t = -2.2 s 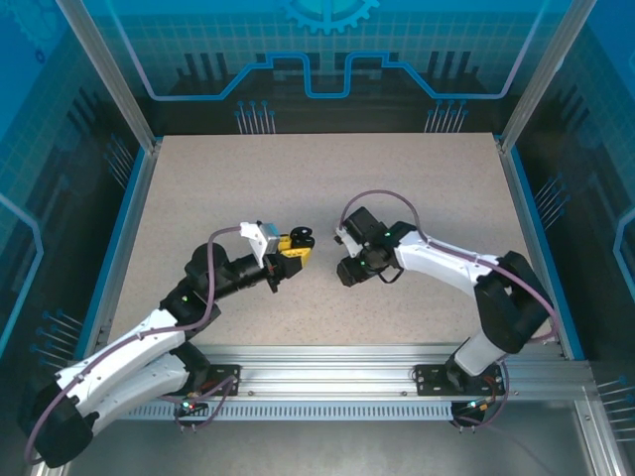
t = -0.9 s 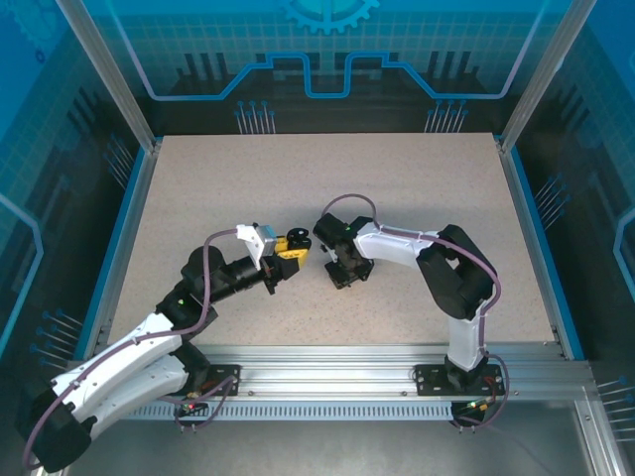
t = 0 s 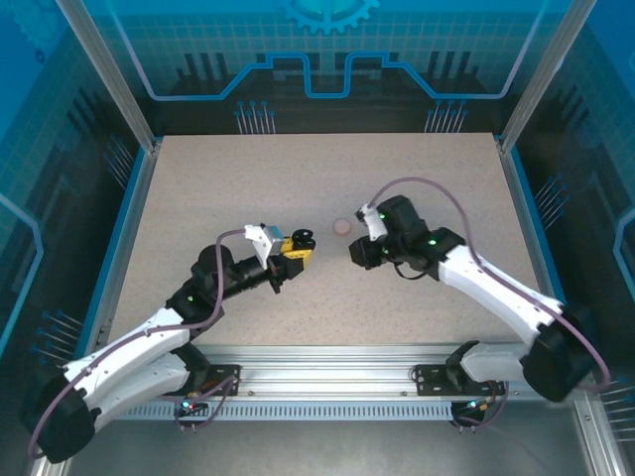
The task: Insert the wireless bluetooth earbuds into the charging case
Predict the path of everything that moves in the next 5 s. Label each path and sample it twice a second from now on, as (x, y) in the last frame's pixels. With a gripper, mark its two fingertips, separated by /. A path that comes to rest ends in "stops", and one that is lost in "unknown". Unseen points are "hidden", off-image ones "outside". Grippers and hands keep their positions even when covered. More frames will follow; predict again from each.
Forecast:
black charging case: (303, 240) (326, 236) (333, 230) stops
robot's left gripper: (306, 246)/(310, 251) (329, 242)/(332, 248) (337, 237)/(340, 242) stops
robot's right gripper: (352, 252)/(357, 250) (353, 223)/(357, 220) (343, 230)/(347, 226) (340, 227)/(344, 223) (338, 229)/(342, 225) (339, 230)/(343, 226) (340, 230)/(344, 227) (344, 232)/(348, 228) (339, 234)/(347, 226) stops

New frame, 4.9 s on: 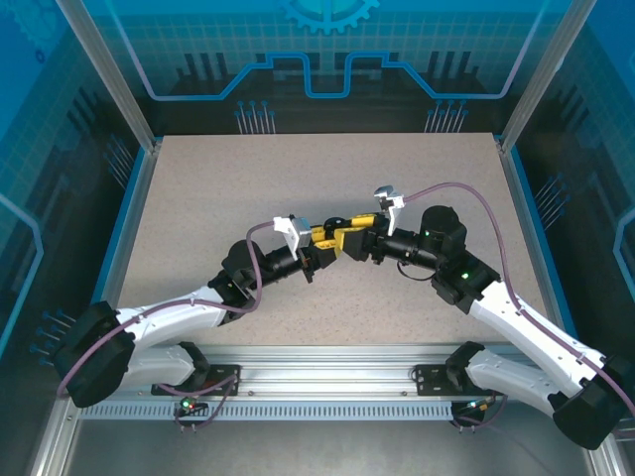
black charging case: (335, 228) (336, 228) (333, 228) (328, 228) (321, 228) (302, 227) (282, 226) (274, 227) stops
black earbud: (336, 230) (337, 230) (335, 231) (330, 231) (323, 232) (304, 231) (284, 230) (276, 231) stops
robot's left gripper: (339, 233)/(342, 239) (340, 234)/(343, 239) (339, 233)/(343, 239) (338, 234)/(341, 240) (320, 232)/(324, 239) (292, 235)/(297, 241) (281, 231)/(285, 237) stops
robot's right gripper: (337, 233)/(346, 224) (336, 234)/(345, 225) (336, 234)/(349, 222) (349, 230)/(368, 216) (354, 229)/(380, 219) (321, 260)/(343, 258) (269, 273)/(286, 267) (268, 279)/(282, 272) (269, 278)/(278, 272) (271, 278)/(277, 274) (300, 284)/(305, 280)

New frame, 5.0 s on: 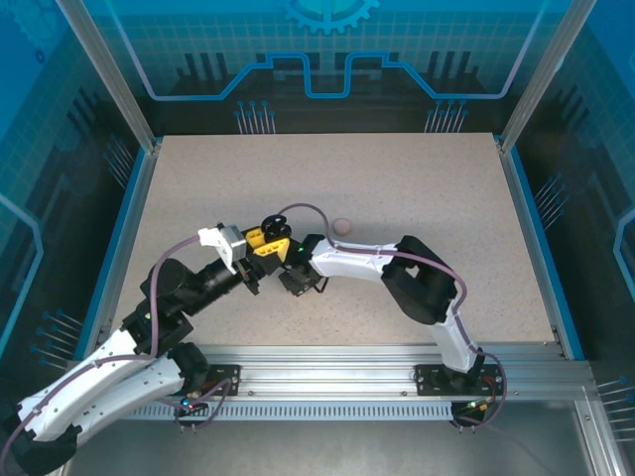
black charging case: (276, 226) (303, 228) (329, 230) (339, 232) (340, 233) (340, 233) (340, 233) (340, 233) (340, 234) (340, 237) (339, 241)
black earbud: (278, 230) (305, 232) (332, 233) hidden hidden hidden hidden hidden hidden hidden hidden
black earbud: hidden hidden (361, 222) (340, 228) (339, 228) (337, 227) hidden hidden hidden hidden hidden
robot's left gripper: (281, 232)/(286, 239) (305, 233)/(310, 239) (331, 236)/(335, 241) (345, 239)/(348, 244) (346, 239)/(349, 245) (346, 239)/(349, 245) (346, 240)/(349, 245) (345, 240)/(349, 246) (346, 240)/(349, 246) (344, 244)/(347, 250) (345, 245)/(348, 251)
robot's right gripper: (299, 284)/(304, 280) (339, 265)/(345, 262) (359, 226)/(365, 223) (340, 233)/(345, 228) (337, 226)/(342, 221) (338, 225)/(343, 220) (337, 228)/(343, 223) (335, 232)/(343, 223) (339, 227)/(352, 215) (349, 230)/(374, 209) (334, 246)/(347, 233)

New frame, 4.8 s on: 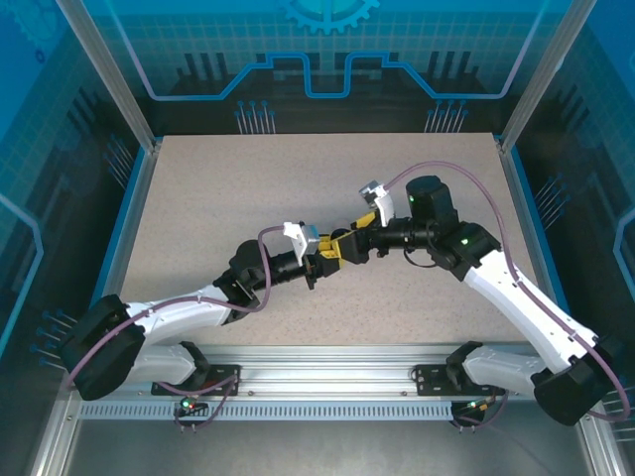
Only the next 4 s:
black charging case: (339, 239) (339, 244) (340, 245) (328, 245) (329, 252) (330, 260) stops
robot's left gripper: (345, 245)/(348, 251) (345, 246)/(348, 252) (344, 247)/(347, 253) (329, 251)/(332, 253) (333, 263)/(337, 262) (326, 268)/(337, 266) (293, 243)/(318, 243) (222, 226)/(257, 227) (219, 229)/(253, 233)
robot's right gripper: (334, 243)/(352, 227) (337, 244)/(347, 233) (351, 239)/(371, 225) (387, 232)/(422, 225) (391, 237)/(426, 232) (396, 237)/(431, 233) (421, 228)/(459, 230) (423, 241)/(457, 243) (411, 229)/(444, 225)

